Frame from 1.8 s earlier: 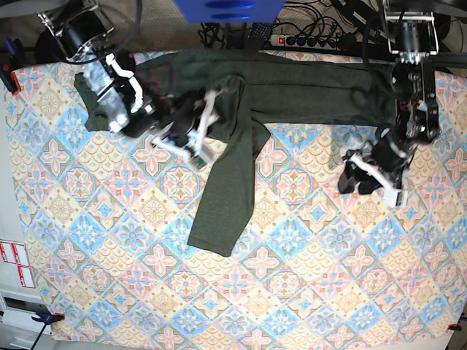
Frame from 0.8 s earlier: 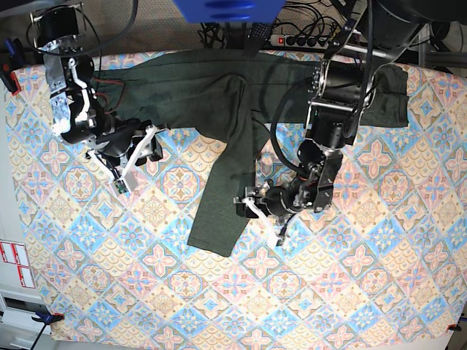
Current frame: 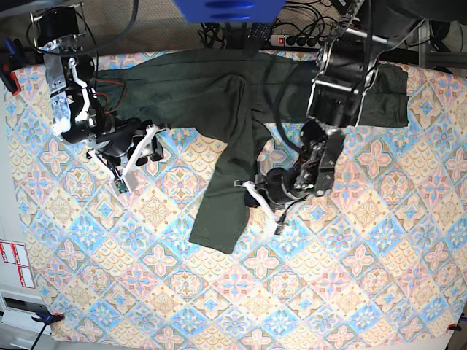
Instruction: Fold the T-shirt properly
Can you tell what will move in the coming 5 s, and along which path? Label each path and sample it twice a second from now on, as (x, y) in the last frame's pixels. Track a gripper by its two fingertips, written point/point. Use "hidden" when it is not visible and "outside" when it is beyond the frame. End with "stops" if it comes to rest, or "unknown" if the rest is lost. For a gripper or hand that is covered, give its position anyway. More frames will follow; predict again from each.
dark green long-sleeved T-shirt: (236, 110) (243, 103) (244, 96) (243, 94) stops
robot's left gripper: (237, 196)/(236, 196) (277, 178)/(276, 177) (337, 137)/(336, 136) (369, 95)/(368, 95) (381, 102)/(361, 100) (377, 125)/(359, 128) (336, 124)/(336, 124) (361, 128)/(356, 129) (366, 127)/(344, 127) (345, 128)/(344, 128) (371, 135)/(370, 135)

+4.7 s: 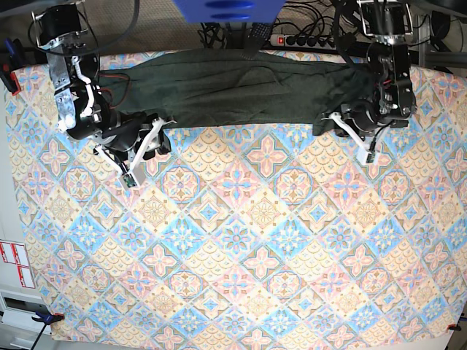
dark green long-sleeved T-shirt: (242, 91) (242, 91) (242, 91) (242, 91) (242, 91) (241, 91) (240, 91) (253, 99) (276, 104) (264, 103) (250, 100)
robot's left gripper: (340, 128)/(339, 128) (387, 124)/(386, 124) (415, 109)/(413, 109) (425, 98)/(403, 99) (414, 100)/(394, 102) (390, 97)/(371, 97) (370, 100)/(367, 100) (410, 133)/(407, 134) (436, 139)/(432, 139) (381, 128)/(377, 127) (336, 129)/(332, 129)

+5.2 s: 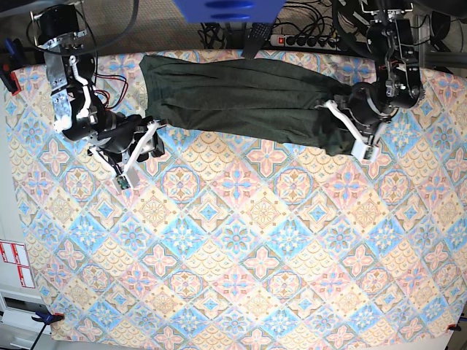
dark green long-sleeved T-shirt: (247, 100) (252, 101) (256, 103) stops
robot's left gripper: (327, 126)/(324, 125) (330, 126)/(316, 121) (335, 118)/(323, 114) (271, 99)/(260, 91) (335, 137)/(322, 132) (360, 141)/(346, 138) (359, 132)/(346, 131) stops
robot's right gripper: (161, 140)/(148, 144) (160, 141)/(147, 145) (152, 143)/(139, 147) (152, 144)/(138, 147) (142, 106)/(130, 109) (148, 80)/(133, 81) (164, 86)/(149, 89) (164, 91)/(144, 95) (171, 90)/(147, 93) (180, 84)/(157, 85) (195, 85)/(172, 86)

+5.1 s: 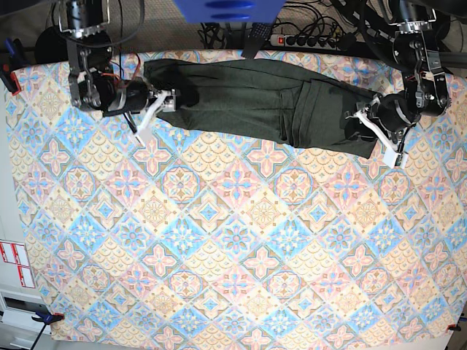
dark green long-sleeved T-shirt: (259, 104) (261, 104) (262, 104) (255, 113) (253, 122) (254, 126) (249, 127) (245, 128) stops
robot's left gripper: (358, 132)/(345, 130) (359, 133)/(345, 131) (359, 145)/(346, 142) (358, 149)/(344, 146) (358, 149)/(344, 146) (358, 150)/(345, 148) (358, 151)/(345, 148) (359, 151)/(345, 148) (359, 152)/(345, 149) (359, 151)/(345, 149) (371, 154)/(357, 153)
robot's right gripper: (198, 87)/(175, 88) (193, 89)/(182, 88) (186, 93)/(184, 93) (165, 122)/(164, 122) (157, 158)/(156, 158) (190, 140)/(189, 140) (164, 147)/(149, 150) (162, 139)/(141, 141) (167, 132)/(145, 134) (173, 129)/(155, 132) (162, 135)/(160, 135)

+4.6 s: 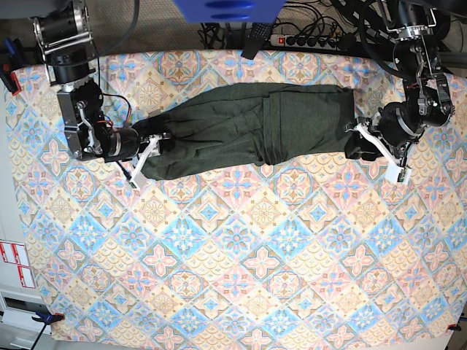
dark green long-sleeved T-shirt: (247, 128) (243, 128) (252, 126) (267, 123) (285, 123) (296, 120) stops
robot's left gripper: (359, 151)/(345, 149) (374, 156)/(361, 155) (399, 156)/(386, 157) (399, 155)/(386, 156) (397, 143)/(384, 143) (395, 133)/(382, 133) (388, 133)/(376, 134) (368, 132)/(355, 131) (383, 137)/(373, 137) (384, 145)/(374, 146) (347, 131)/(336, 128)
robot's right gripper: (174, 127)/(162, 129) (162, 137)/(160, 137) (181, 137)/(179, 138) (224, 119)/(223, 121) (268, 129)/(267, 132) (302, 126)/(301, 128) (301, 140)/(295, 154) (255, 129)/(250, 137) (275, 122)/(270, 129) (299, 93)/(297, 103) (283, 125)/(280, 136)

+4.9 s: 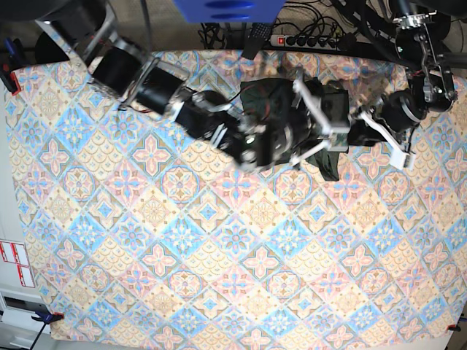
robot's left gripper: (358, 138)/(348, 136) (322, 119)/(311, 115) (321, 117)/(309, 114) (332, 116)/(331, 116) (377, 105)/(376, 105) (355, 111)/(354, 111) (350, 129)/(338, 128) (349, 121)/(327, 120) (365, 111)/(363, 112) (371, 103)/(369, 103) (383, 93)/(378, 93)
robot's right gripper: (309, 110)/(308, 120) (248, 129)/(244, 139) stops

